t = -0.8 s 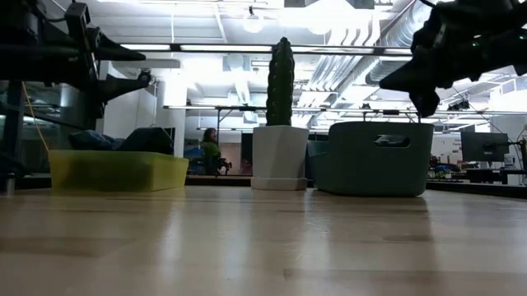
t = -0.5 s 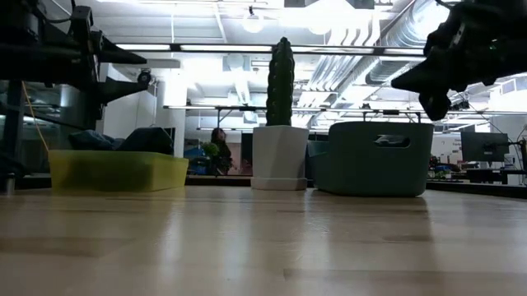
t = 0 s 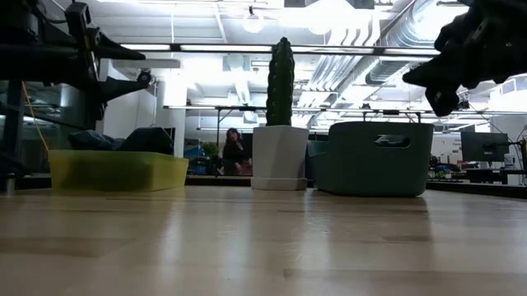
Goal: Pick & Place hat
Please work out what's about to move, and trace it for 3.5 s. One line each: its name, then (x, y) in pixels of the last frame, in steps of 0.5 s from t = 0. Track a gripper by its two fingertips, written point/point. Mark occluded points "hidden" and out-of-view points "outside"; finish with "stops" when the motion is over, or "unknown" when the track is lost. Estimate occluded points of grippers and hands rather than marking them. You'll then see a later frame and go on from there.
robot's left gripper: (147, 86)/(146, 63) (147, 88)/(145, 64) (145, 102)/(146, 81) (141, 48)/(126, 28) (143, 41)/(131, 24) (144, 45)/(131, 28) (145, 59)/(133, 43) (145, 76)/(133, 61)

